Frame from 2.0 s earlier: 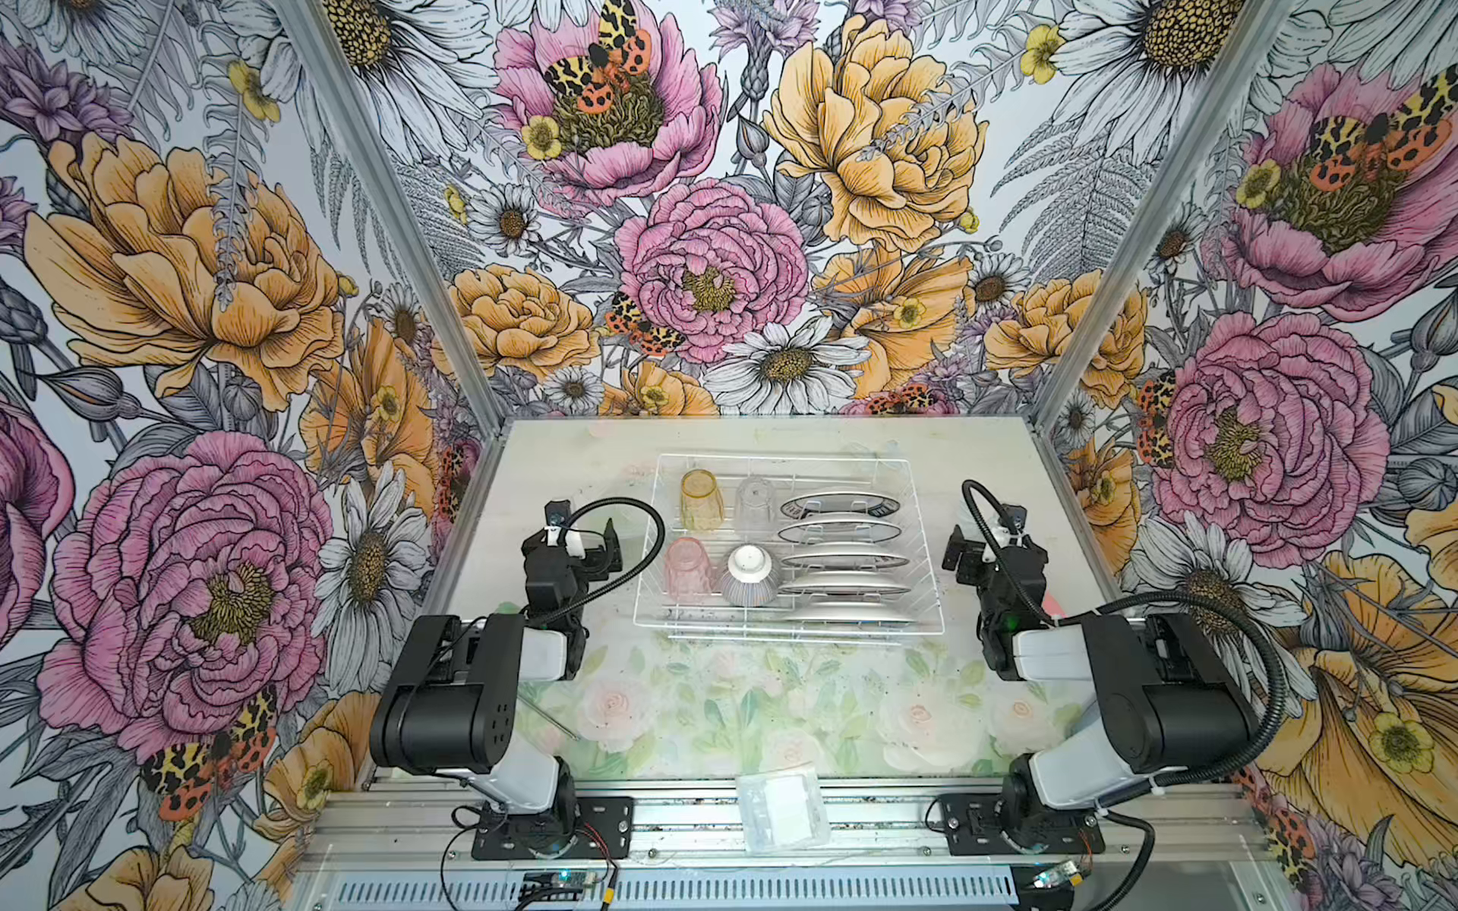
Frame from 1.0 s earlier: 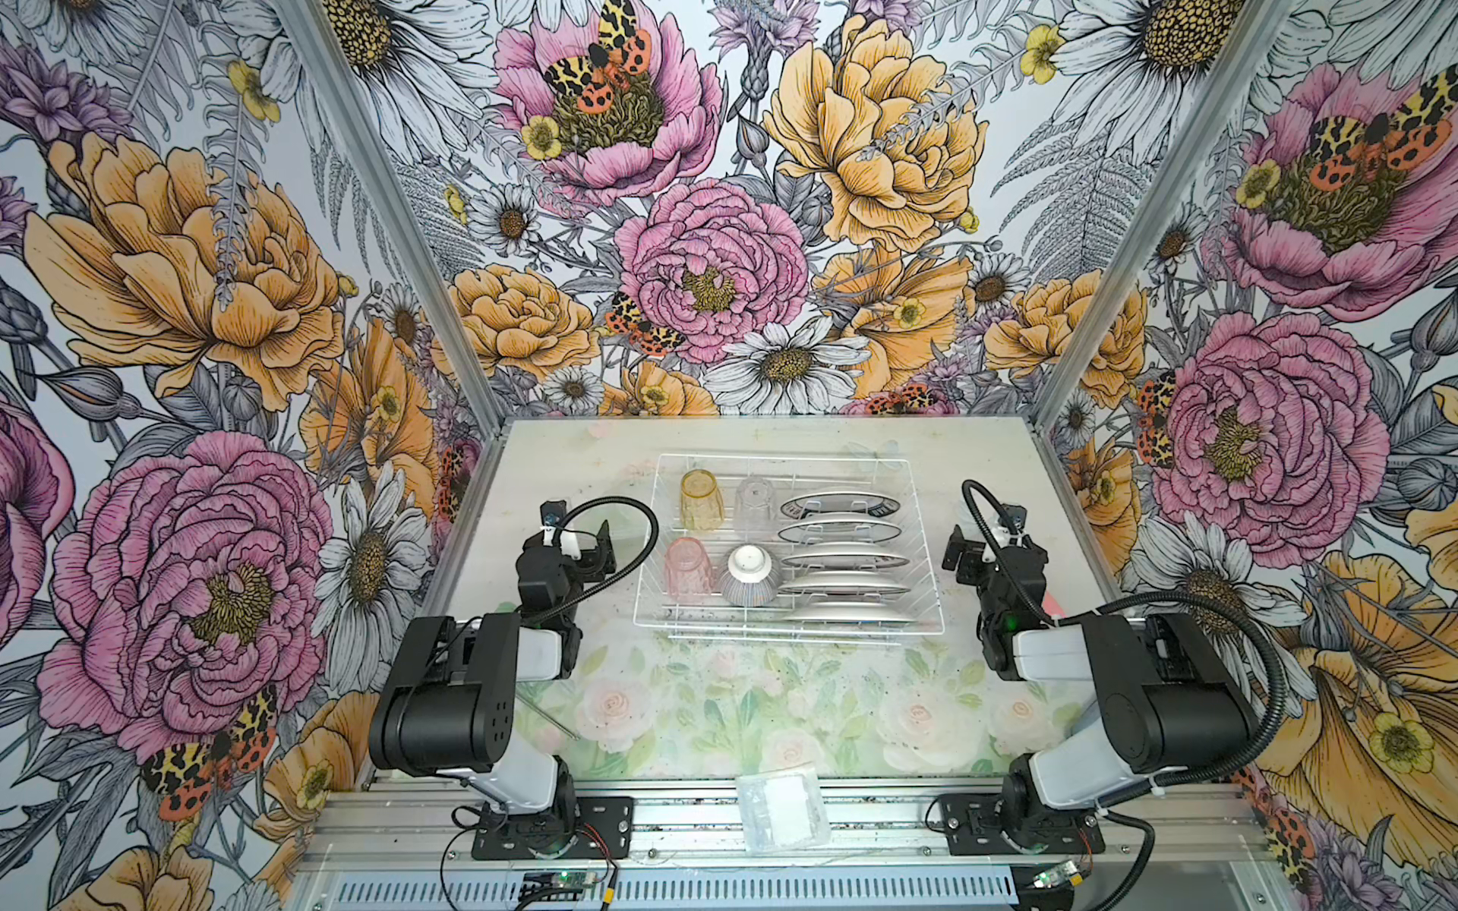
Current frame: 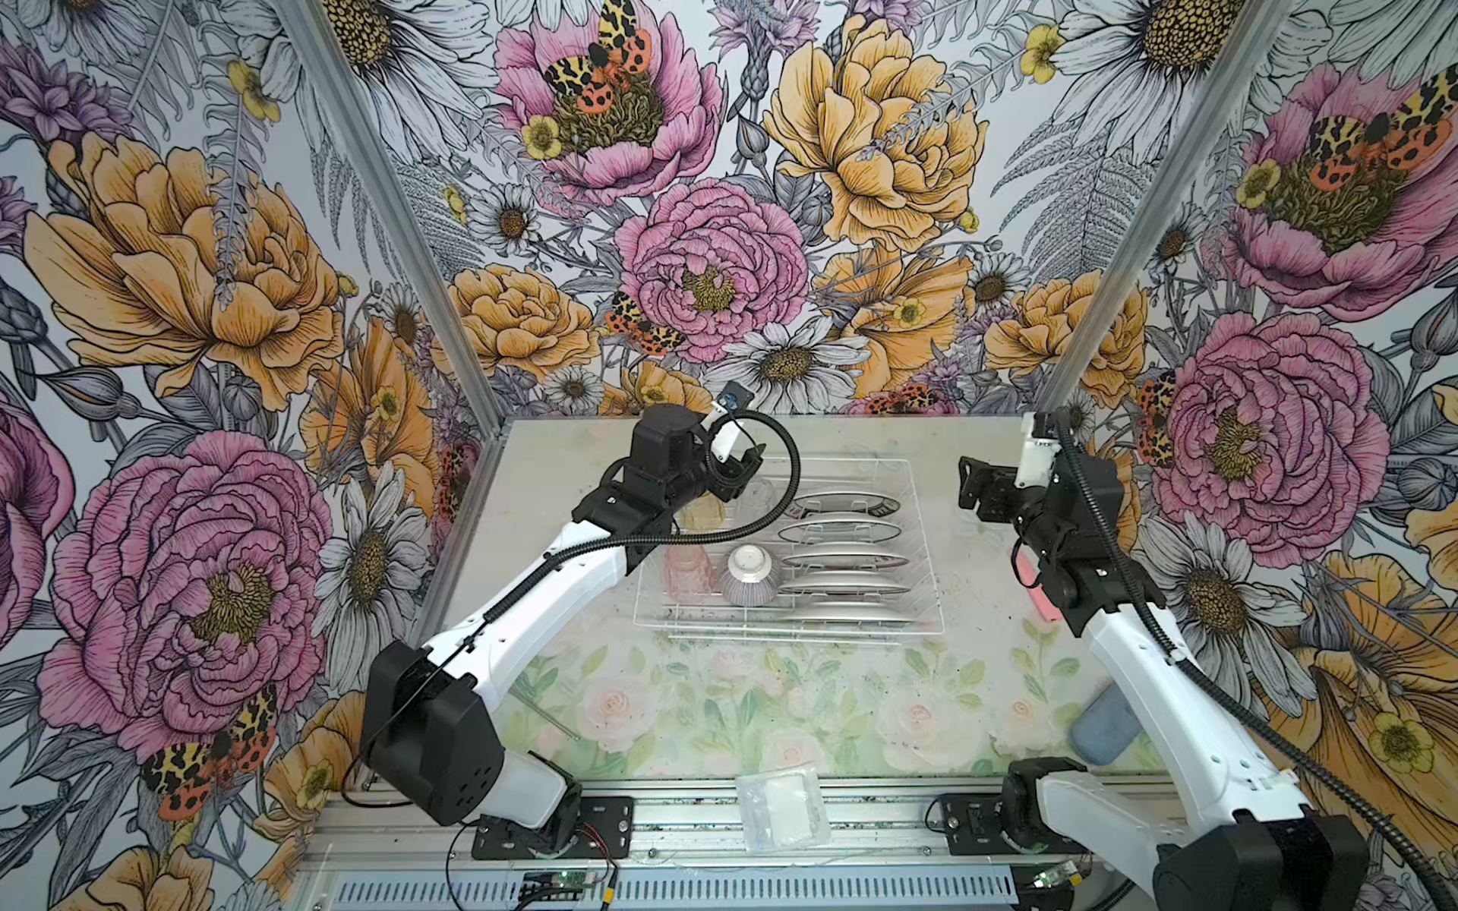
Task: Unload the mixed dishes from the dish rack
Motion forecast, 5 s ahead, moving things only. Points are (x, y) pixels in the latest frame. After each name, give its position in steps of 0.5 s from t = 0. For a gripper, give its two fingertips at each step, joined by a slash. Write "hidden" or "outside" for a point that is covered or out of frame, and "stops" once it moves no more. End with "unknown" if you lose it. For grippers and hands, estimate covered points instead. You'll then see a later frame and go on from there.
green-rimmed plate with lettering: (841, 508) (841, 508) (841, 508) (841, 508) (841, 507) (841, 505) (841, 502) (841, 496) (842, 487) (852, 448) (859, 419)
robot's left gripper: (728, 423)/(762, 448) (813, 447)/(833, 482) (826, 471)/(839, 507) (832, 472)/(842, 505) (835, 473)/(842, 496) (832, 469)/(836, 481) (832, 463)/(834, 470) (835, 463)/(836, 466) (828, 462)/(830, 464) (832, 422)/(833, 425) (799, 381)/(802, 383)
robot's right gripper: (964, 460)/(1022, 465) (934, 481)/(988, 482) (932, 482)/(986, 483) (931, 482)/(986, 483) (931, 482)/(986, 483) (933, 483)/(988, 483) (934, 483)/(989, 483) (934, 486)/(989, 486) (935, 486)/(990, 487) (937, 488)/(992, 489) (932, 488)/(980, 490)

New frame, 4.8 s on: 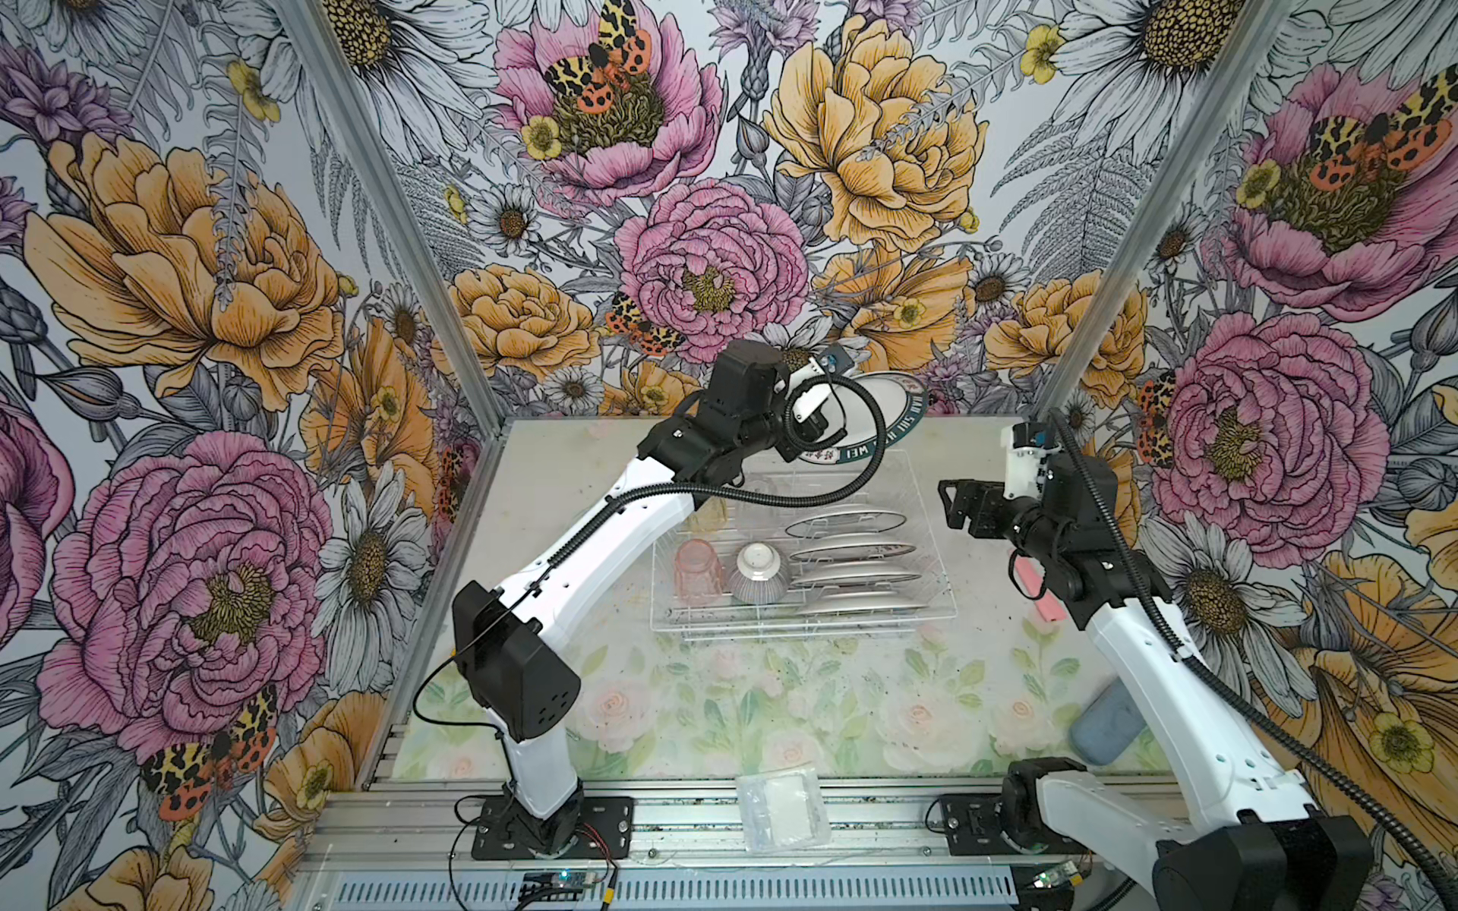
green-rimmed plate with lettering: (857, 424) (862, 414) (873, 414) (895, 431) (906, 443) (965, 431) (998, 473) (994, 511) (975, 524) (967, 534) (964, 542)
robot's left gripper: (821, 396)/(823, 399) (791, 394)/(793, 395) (817, 403)/(818, 404) (844, 421)/(845, 422) (851, 427)/(856, 429) (797, 457)/(820, 467) (731, 474)/(764, 486) (659, 482)/(694, 484) (652, 490)/(686, 492) stops
robot's right gripper: (942, 485)/(996, 488) (916, 484)/(952, 479) (914, 465)/(939, 455) (921, 445)/(932, 442) (931, 445)/(933, 445) (987, 438)/(990, 439) (1041, 475)/(1046, 478) (1013, 518)/(1018, 521) (992, 532)/(995, 536) (985, 546)/(993, 555) (983, 562)/(996, 576)

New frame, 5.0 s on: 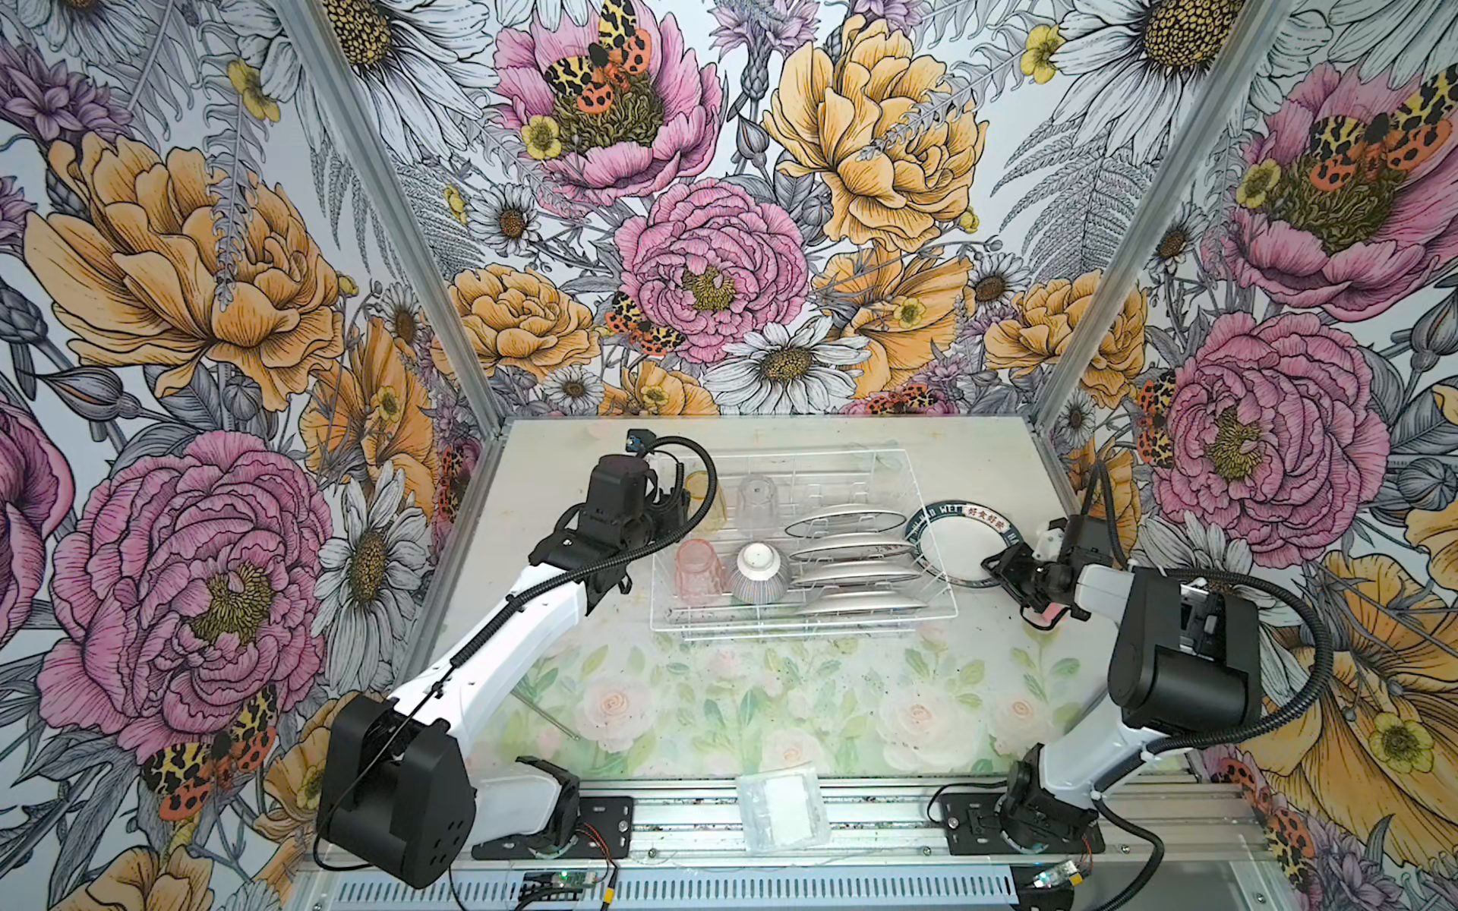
robot's left gripper: (653, 495)/(687, 496) (656, 496)/(690, 498) (658, 505)/(692, 508) (730, 485)/(763, 503) (804, 485)/(831, 518) (830, 496)/(850, 532) (841, 492)/(855, 524) (839, 493)/(846, 514) (841, 486)/(845, 498) stops
robot's right gripper: (983, 563)/(996, 576) (982, 566)/(1000, 584) (984, 572)/(1008, 595) (1013, 550)/(1043, 574) (976, 511)/(1010, 526) (969, 504)/(1004, 518) stops

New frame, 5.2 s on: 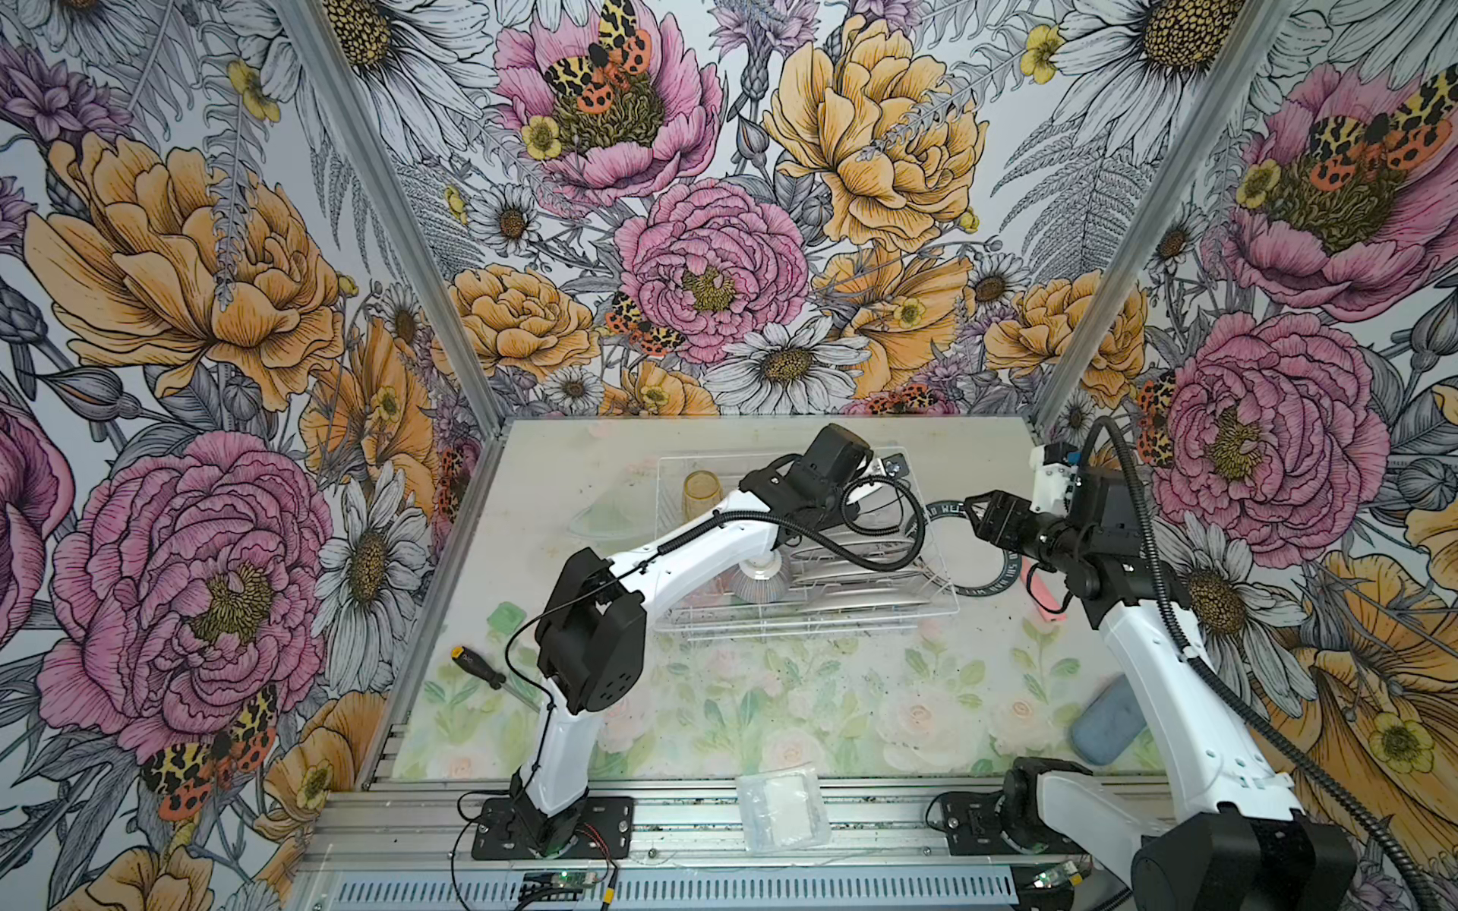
white plate with black characters: (848, 501) (829, 433) (848, 424) (879, 433) (918, 458) (918, 460) (976, 461) (1025, 493) (1002, 532) (992, 539) (983, 543)
robot's left gripper: (838, 478)/(839, 482) (809, 418)/(812, 421) (812, 416)/(815, 418) (837, 427)/(840, 428) (875, 449)/(877, 450) (876, 448)/(888, 454) (809, 476)/(836, 490) (753, 484)/(782, 498) stops
robot's right gripper: (967, 502)/(1002, 514) (961, 498)/(994, 508) (937, 484)/(954, 487) (941, 468)/(951, 467) (940, 465)/(945, 466) (939, 468)/(940, 469) (1014, 457)/(1017, 459) (1041, 517)/(1044, 521) (1017, 546)/(1020, 551) (1011, 551)/(1014, 556) (1005, 549)/(1015, 564)

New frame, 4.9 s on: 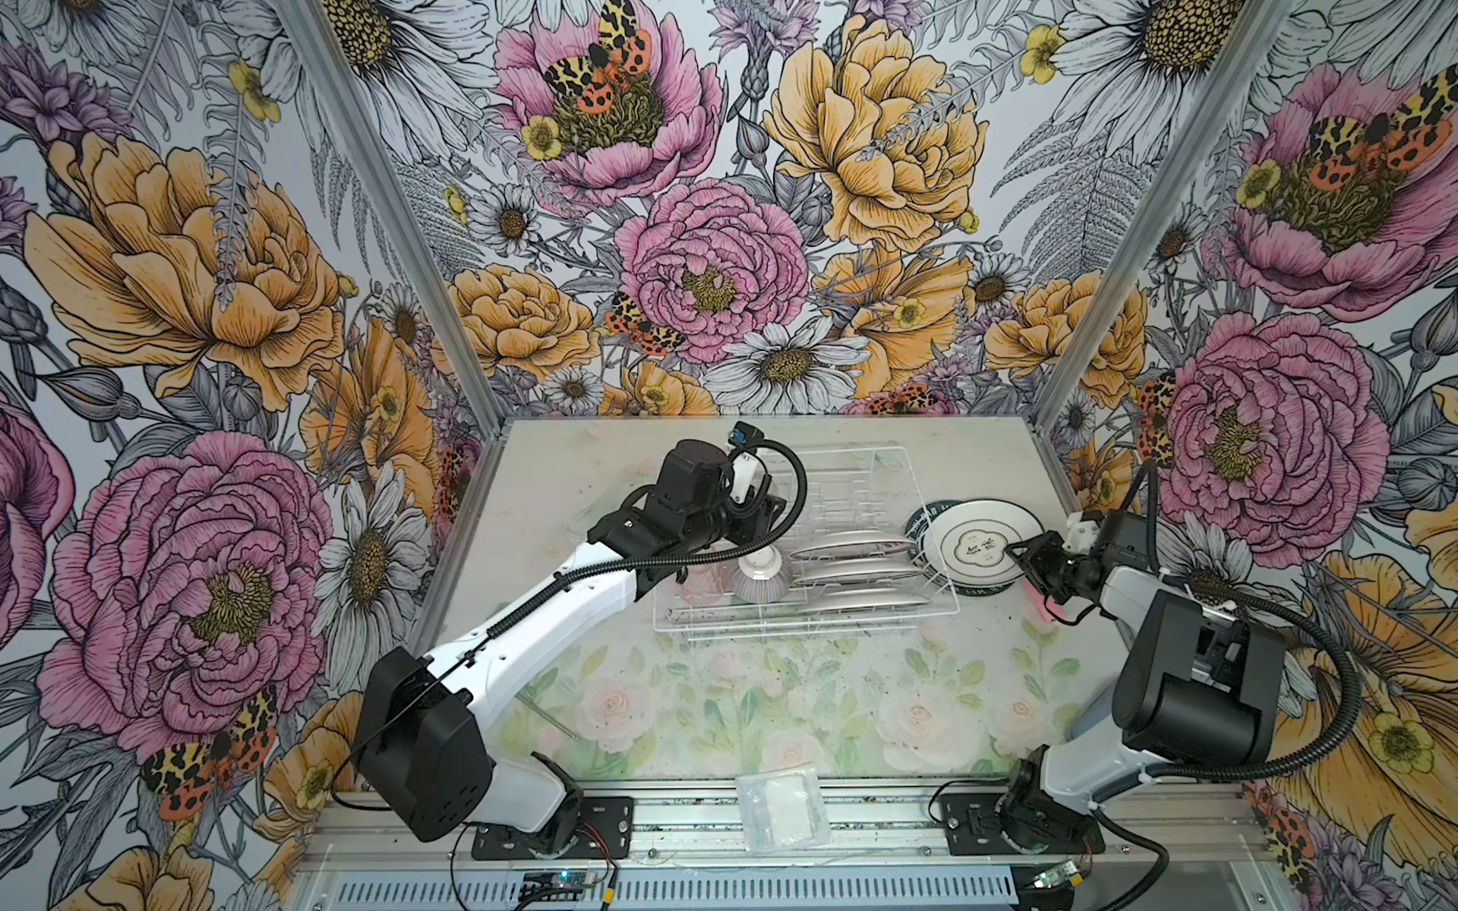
orange sunburst plate: (852, 551) (852, 551) (852, 551) (852, 551) (852, 551) (852, 551) (852, 551) (852, 542) (852, 536) (850, 532) (842, 481)
robot's left gripper: (754, 491)/(783, 505) (752, 493)/(780, 507) (751, 496)/(779, 510) (762, 505)/(790, 522) (832, 521)/(853, 553) (846, 514)/(862, 548) (841, 521)/(851, 546) (848, 520)/(852, 530) (841, 507)/(842, 510) (841, 508)/(842, 511) (820, 462)/(821, 465)
robot's right gripper: (1006, 548)/(1015, 560) (997, 563)/(1013, 580) (994, 570)/(1017, 589) (999, 563)/(1025, 583) (976, 522)/(1007, 536) stops

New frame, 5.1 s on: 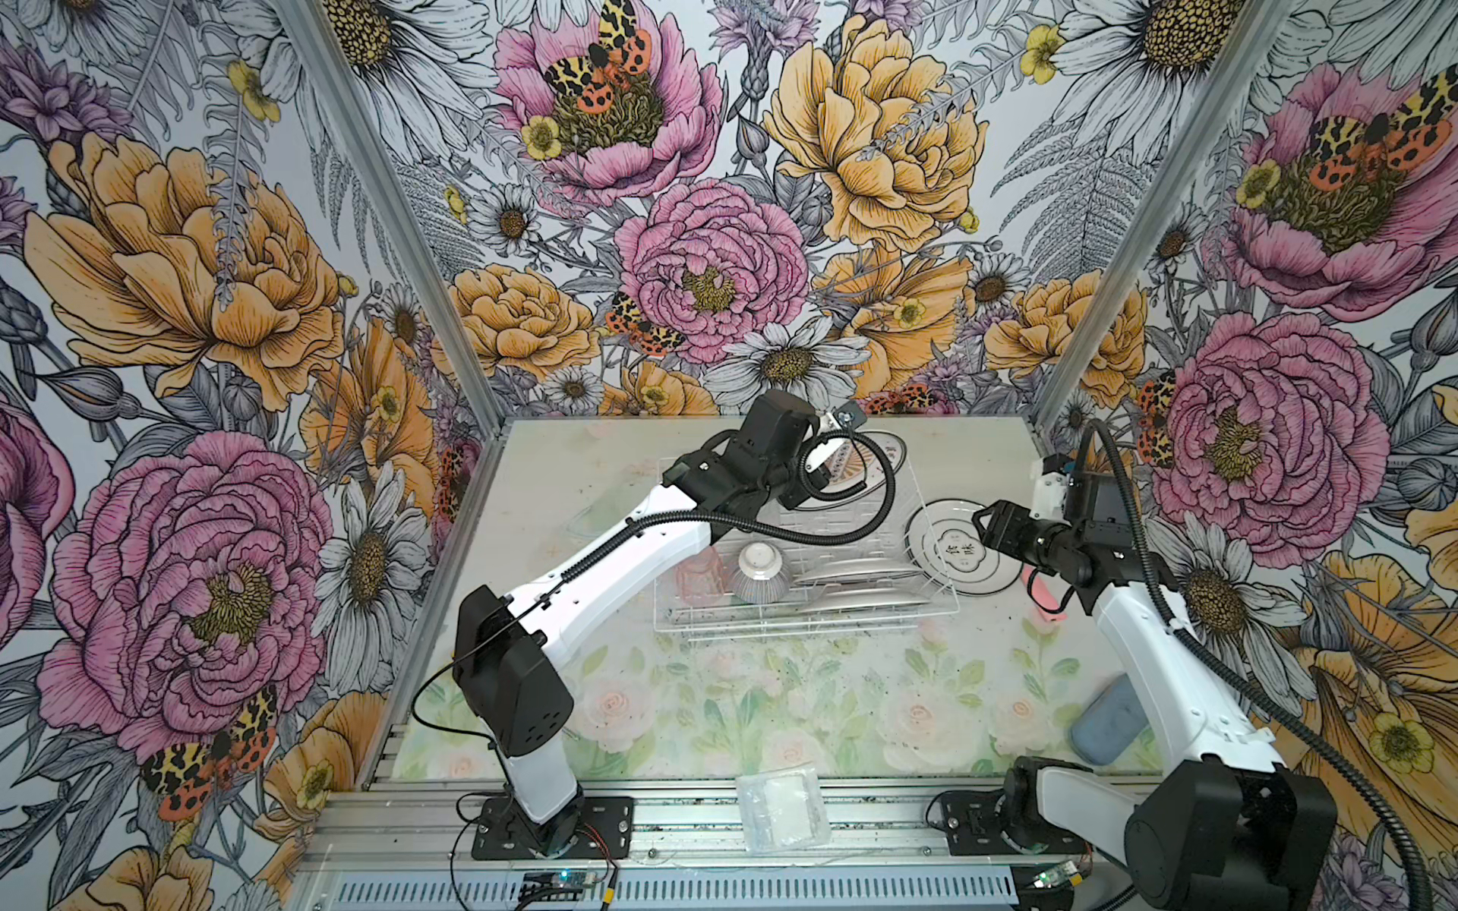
orange sunburst plate: (841, 469) (845, 449) (872, 446) (893, 451) (907, 455) (942, 459) (1022, 483) (996, 532) (988, 539) (982, 545) (977, 549)
robot's left gripper: (812, 449)/(814, 452) (798, 435)/(800, 437) (817, 439)/(819, 440) (840, 447)/(841, 448) (853, 449)/(855, 450) (821, 463)/(833, 468) (736, 461)/(756, 469) (725, 474)/(745, 481) (724, 478)/(745, 486) stops
robot's right gripper: (975, 517)/(1006, 529) (947, 499)/(968, 505) (932, 486)/(943, 489) (929, 474)/(936, 475) (928, 470)/(930, 470) (965, 465)/(967, 466) (1040, 506)/(1043, 509) (1011, 549)/(1014, 552) (1003, 556)/(1006, 559) (997, 557)/(1004, 568) (994, 565)/(1008, 582)

